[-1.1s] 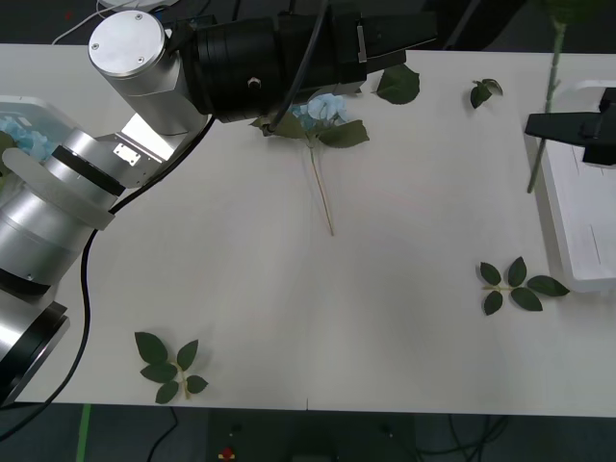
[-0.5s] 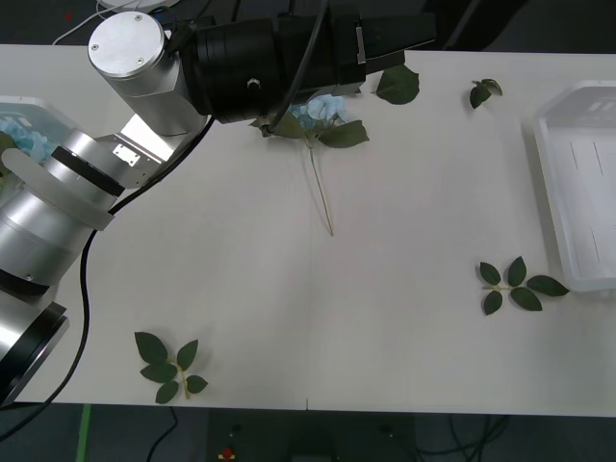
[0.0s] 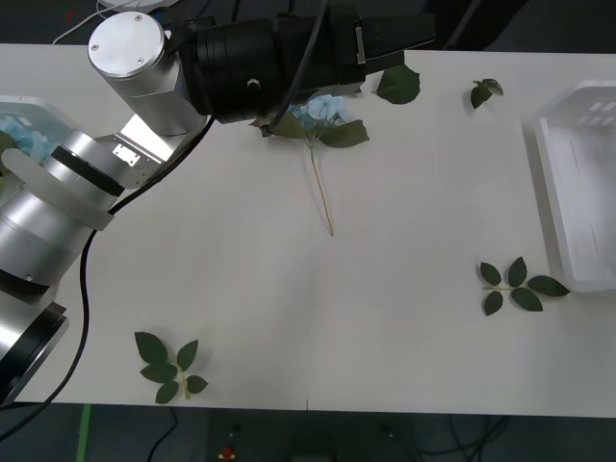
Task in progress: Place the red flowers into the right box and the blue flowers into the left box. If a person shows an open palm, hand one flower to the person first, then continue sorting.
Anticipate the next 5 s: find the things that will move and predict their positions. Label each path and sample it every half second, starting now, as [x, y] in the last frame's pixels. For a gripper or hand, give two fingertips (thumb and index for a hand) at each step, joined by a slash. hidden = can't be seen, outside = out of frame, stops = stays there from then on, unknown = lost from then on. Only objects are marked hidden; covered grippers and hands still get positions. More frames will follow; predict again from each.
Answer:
blue flower: [314, 131] [314, 131] [314, 131] [314, 131] [314, 131] [314, 131] [314, 131] [314, 132] [315, 133] [336, 136] [306, 75]
left gripper: [434, 28]/[404, 56] [413, 29]/[373, 58] [390, 37]/[342, 65] [363, 74]/[316, 91] [341, 109]/[295, 118] [340, 140]/[294, 148] [339, 170]/[294, 179] [335, 174]/[300, 180] [332, 178]/[307, 181] [321, 178]/[316, 178] [296, 119]/[291, 119]
right gripper: outside outside outside outside [506, 129]/[515, 121] [479, 151]/[488, 118] [452, 173]/[462, 115] [452, 175]/[461, 117] stops

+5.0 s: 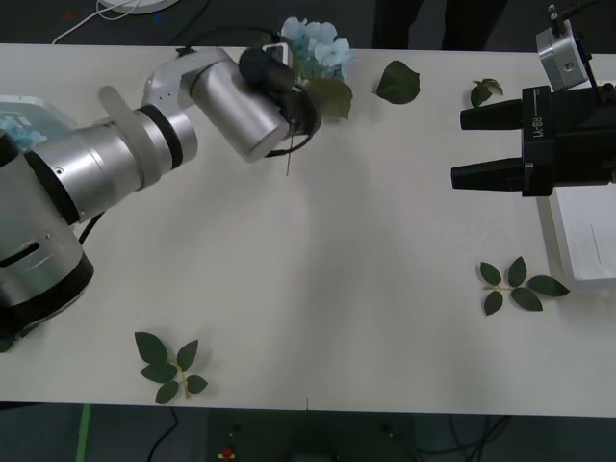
blue flower: [306, 75] [244, 34] hidden hidden hidden hidden hidden hidden hidden hidden hidden
left gripper: [296, 119]/[291, 119] [230, 64]/[224, 64] outside outside outside outside outside outside outside outside outside
human hand: outside [271, 0]/[288, 13] [245, 0]/[242, 38] outside outside outside outside outside outside outside outside

